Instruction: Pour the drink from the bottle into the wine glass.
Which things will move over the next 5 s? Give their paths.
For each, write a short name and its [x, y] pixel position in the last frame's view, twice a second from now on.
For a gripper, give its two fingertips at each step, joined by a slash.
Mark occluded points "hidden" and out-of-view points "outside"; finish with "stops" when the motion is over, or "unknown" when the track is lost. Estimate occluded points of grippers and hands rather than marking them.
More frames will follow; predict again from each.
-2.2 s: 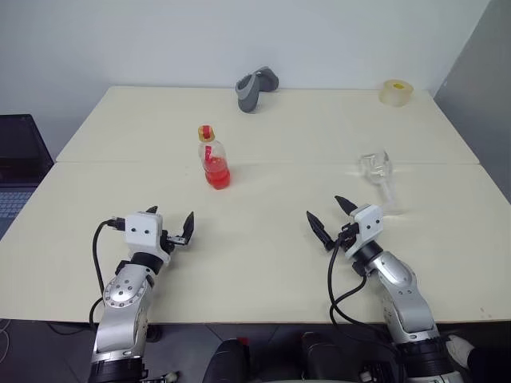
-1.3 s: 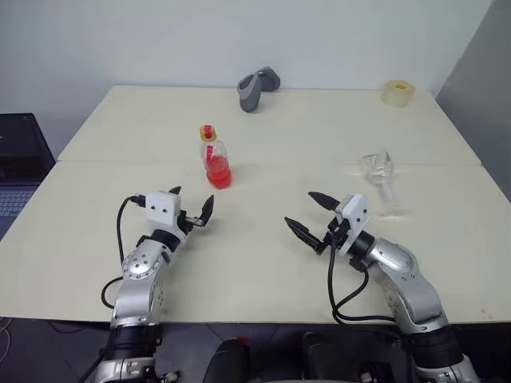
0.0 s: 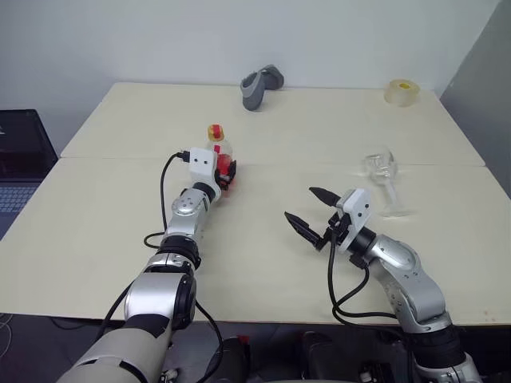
plastic bottle of red drink: [221, 160] [257, 184] [285, 202] [287, 204] [291, 206] [291, 202] [292, 197] [292, 195] [291, 195] [290, 203] [290, 203]
yellow bottle cap: [216, 132] [257, 156] [292, 175] [294, 178] [292, 177] [293, 173] [293, 169] [294, 168] [294, 169] [294, 177] [294, 178]
left gripper: [210, 156]/[236, 160] [246, 178]/[268, 188] [276, 195]/[296, 209] [282, 196]/[302, 211] [289, 199]/[308, 215] [287, 196]/[307, 211] [285, 193]/[306, 207] [284, 191]/[305, 205] [284, 191]/[305, 204] [285, 197]/[305, 211] [283, 197]/[302, 211]
right gripper: [284, 211]/[309, 188] [282, 205]/[305, 174] [277, 196]/[300, 164] [277, 187]/[294, 165] [280, 179]/[289, 164] [277, 173]/[295, 155] [274, 167]/[302, 145] [274, 165]/[301, 146] [279, 168]/[292, 158] [282, 187]/[293, 167] [279, 190]/[296, 163]

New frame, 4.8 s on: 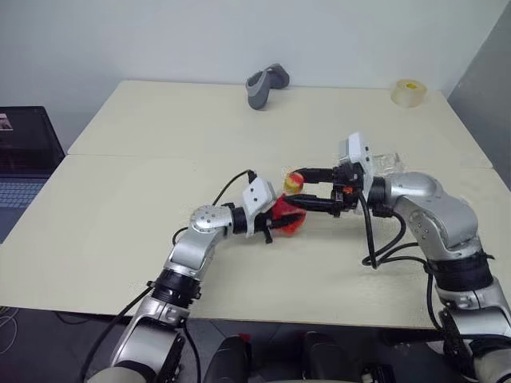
plastic bottle of red drink: [289, 208] [290, 196] stops
yellow bottle cap: [294, 182] [293, 173] stops
left gripper: [285, 200]/[304, 215] [281, 193]/[300, 207] [283, 190]/[303, 203] stops
right gripper: [283, 199]/[293, 172] [273, 177]/[301, 150] [282, 171]/[313, 146] [282, 175]/[313, 148] [271, 176]/[300, 147] [278, 168]/[308, 142] [314, 172]/[345, 152] [307, 183]/[335, 158] [283, 178]/[312, 153] [283, 177]/[299, 162] [285, 170]/[297, 161]

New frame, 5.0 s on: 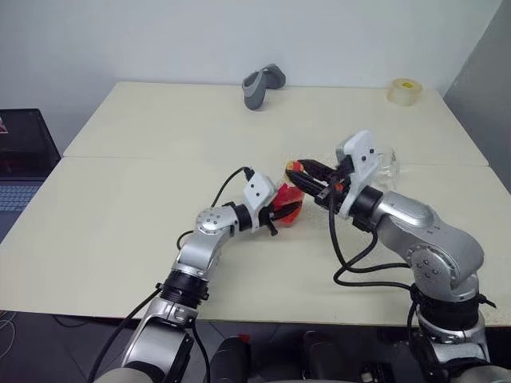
plastic bottle of red drink: [289, 197] [289, 199] [288, 198] [284, 194] [265, 181] [214, 155] [187, 163] [171, 167] stops
yellow bottle cap: [295, 169] [275, 178] [271, 163] hidden hidden [274, 189] hidden hidden hidden [274, 189] [274, 189]
left gripper: [281, 190]/[302, 203] [281, 190]/[303, 203] [280, 190]/[301, 203] [276, 188]/[297, 200] [255, 175]/[278, 185] [204, 151]/[228, 156] [175, 159]/[199, 162] [157, 164]/[184, 166] [149, 170]/[188, 173] [161, 182]/[198, 190] [249, 176]/[270, 203]
right gripper: [285, 170]/[297, 161] [287, 172]/[290, 170] [291, 182]/[294, 179] [289, 209]/[297, 192] [276, 227]/[295, 190] [264, 224]/[282, 186] [245, 226]/[262, 189] [233, 227]/[250, 189] [239, 224]/[256, 185] [280, 203]/[300, 170] [354, 169]/[381, 152]

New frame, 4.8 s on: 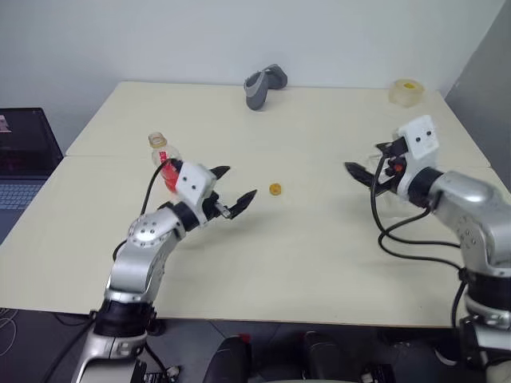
clear wine glass: [384, 179] [384, 179] [384, 179] [378, 168] [332, 154] [310, 132] [311, 158] [316, 171] [322, 182] [325, 188] [325, 188]
left gripper: [230, 167]/[257, 190] [283, 193]/[293, 228] [284, 199]/[294, 232] [283, 201]/[293, 234] [263, 195]/[277, 224] [246, 190]/[262, 217] [249, 188]/[265, 216] [253, 191]/[266, 220] [255, 192]/[267, 223] [255, 191]/[268, 223] [251, 188]/[267, 220]
right gripper: [344, 164]/[375, 145] [372, 179]/[391, 165] [381, 189]/[395, 179] [384, 182]/[392, 176] [332, 172]/[340, 167] [300, 149]/[313, 150] [302, 172]/[315, 173] [304, 186]/[317, 186] [297, 203]/[320, 199] [296, 220]/[322, 208] [303, 241]/[324, 220]

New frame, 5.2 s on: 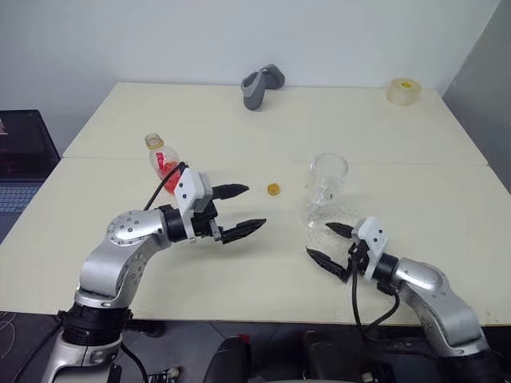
clear wine glass: [325, 188] [325, 188] [325, 188] [325, 188] [325, 188] [313, 178] [288, 168] [293, 170] stops
left gripper: [249, 188]/[267, 219] [206, 184]/[235, 202] [171, 184]/[208, 189] [217, 193]/[244, 211] [241, 195]/[261, 223] [238, 193]/[258, 222] [238, 195]/[258, 223] [229, 193]/[252, 219] [168, 184]/[205, 194] [149, 176]/[188, 177] [152, 171]/[188, 173]
right gripper: [306, 248]/[325, 224] [303, 249]/[320, 218] [299, 247]/[315, 213] [308, 232]/[332, 212] [302, 212]/[324, 206] [299, 196]/[311, 195] [279, 188]/[290, 185] [279, 222]/[296, 198] [290, 246]/[303, 211] [275, 237]/[290, 198] [274, 236]/[288, 197]

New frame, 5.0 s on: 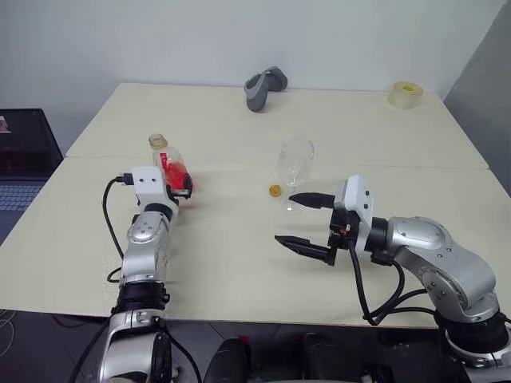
plastic bottle of red drink: [168, 165] [197, 152] [231, 134] [255, 125] [261, 120] [267, 117] [266, 109] [263, 109] [262, 105] stops
left gripper: [152, 171]/[188, 173] [182, 150]/[209, 158] [215, 128]/[234, 142] [244, 114]/[248, 135] [257, 108]/[252, 129] [267, 103]/[255, 124] [267, 96]/[254, 117] [263, 95]/[251, 116] [263, 89]/[251, 110] stops
right gripper: [274, 236]/[288, 197] [282, 222]/[299, 187] [292, 205]/[313, 174] [299, 187]/[325, 161] [296, 183]/[323, 157] stops

